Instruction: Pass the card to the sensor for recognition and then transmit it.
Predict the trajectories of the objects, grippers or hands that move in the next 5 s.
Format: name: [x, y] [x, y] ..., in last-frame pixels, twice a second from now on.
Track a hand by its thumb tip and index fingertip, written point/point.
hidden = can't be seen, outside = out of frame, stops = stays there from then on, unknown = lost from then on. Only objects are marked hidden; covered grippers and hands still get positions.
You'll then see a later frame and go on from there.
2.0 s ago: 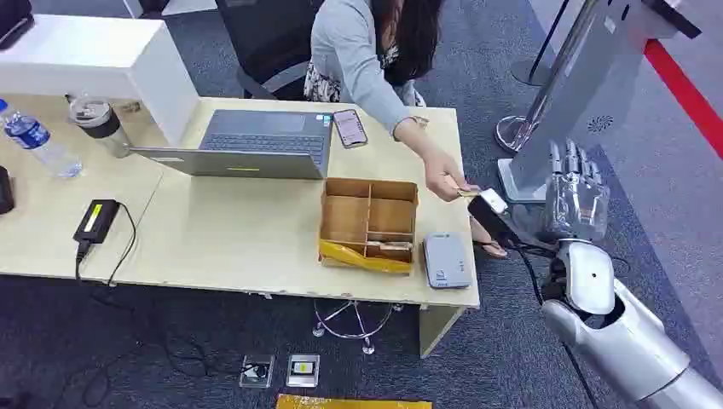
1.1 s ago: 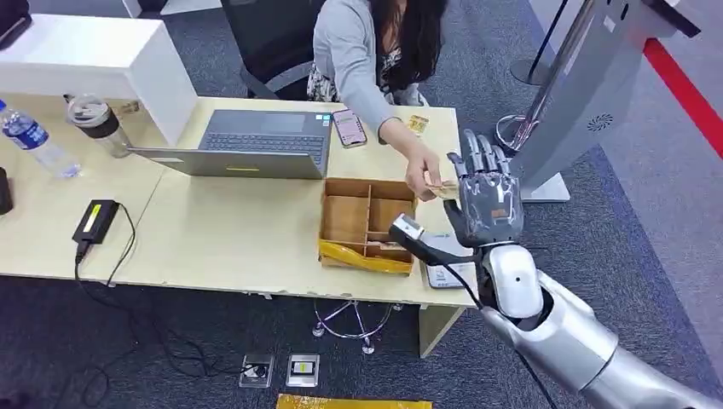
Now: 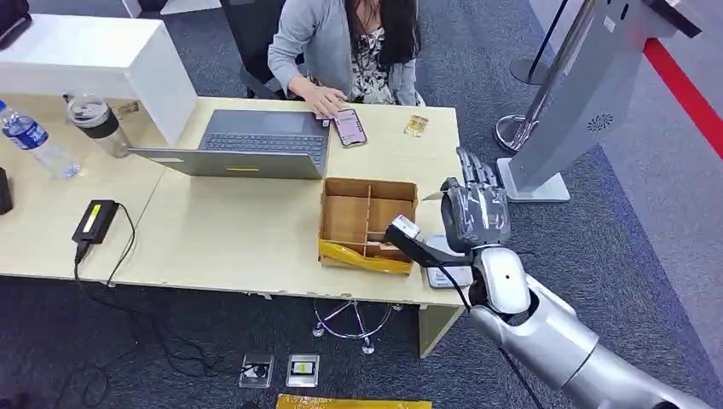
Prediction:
yellow card: [437, 195] [434, 202] [437, 228] [447, 250] [454, 261] [458, 268] [465, 261] [474, 223] [465, 180] [425, 173] [399, 171]
robot hand: [446, 194]/[450, 181] [442, 200]/[444, 186] [446, 225]/[450, 212] [456, 247]/[460, 235] [462, 260]/[467, 247] [466, 268]/[468, 255] [471, 262]/[470, 247] [480, 225]/[481, 208] [472, 182]/[476, 164] [433, 173]/[426, 155] [404, 171]/[397, 152]
human hand on the left: [345, 98]/[342, 112] [350, 96]/[349, 110] [349, 99]/[342, 114] [348, 98]/[338, 115] [348, 98]/[339, 115] [345, 99]/[335, 118] [343, 99]/[335, 117] [345, 99]/[338, 115] [347, 101]/[338, 116] [343, 97]/[334, 115] [340, 99]/[329, 124]

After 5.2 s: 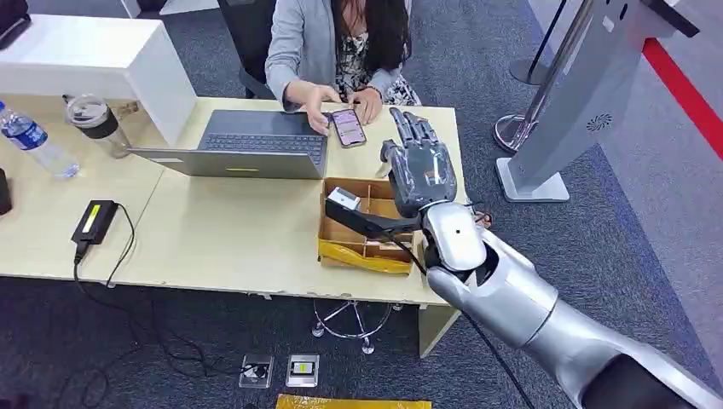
yellow card: [389, 171] [387, 173] [385, 174] hidden [406, 131] stops
robot hand: [393, 171]/[385, 150] [392, 173]/[384, 152] [379, 183]/[376, 142] [359, 201]/[371, 133] [355, 217]/[385, 153] [372, 250]/[403, 174] [379, 270]/[404, 197] [378, 284]/[393, 215] [374, 282]/[384, 215] [369, 281]/[374, 215] [364, 280]/[365, 216]
human hand on the left: [339, 99]/[327, 128] [383, 165]/[367, 175] [388, 145]/[382, 160] [376, 110]/[376, 124] [337, 92]/[333, 102] [310, 99]/[298, 111] [342, 96]/[334, 112] [348, 103]/[340, 115] [347, 101]/[340, 114] stops

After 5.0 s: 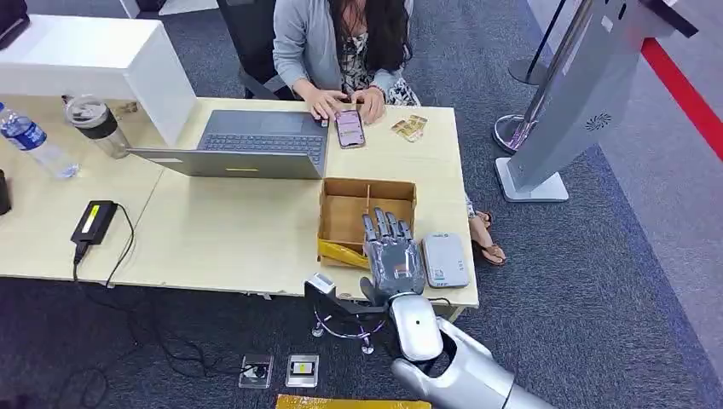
beige card: hidden hidden hidden hidden [389, 245] [389, 245] [390, 246] [390, 244] [391, 242] [391, 239] [391, 230]
robot hand: [364, 280]/[365, 216] [368, 278]/[368, 214] [368, 281]/[368, 219] [373, 278]/[372, 216] [378, 275]/[376, 212] [387, 264]/[389, 206] [395, 254]/[402, 202] [396, 252]/[402, 212] [396, 249]/[402, 222] [396, 245]/[402, 225] [396, 236]/[403, 214]

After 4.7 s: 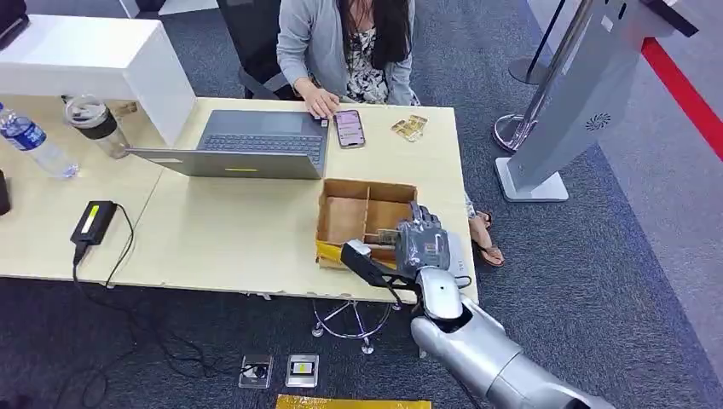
robot hand: [396, 243]/[402, 223] [396, 232]/[403, 209] [402, 240]/[411, 218] [393, 252]/[410, 212] [387, 262]/[409, 211] [384, 266]/[409, 209] [382, 254]/[412, 193] [383, 249]/[409, 188] [382, 262]/[401, 198] [381, 265]/[394, 200] [382, 266]/[387, 204]

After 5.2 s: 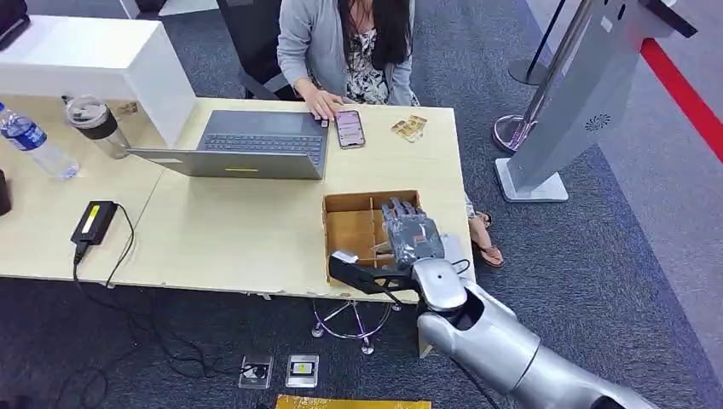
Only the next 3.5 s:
robot hand: [382, 267]/[384, 206] [381, 261]/[389, 200] [385, 259]/[392, 202] [394, 251]/[394, 224] [397, 252]/[398, 227] [399, 255]/[399, 232] [399, 249]/[400, 204] [400, 242]/[402, 176]

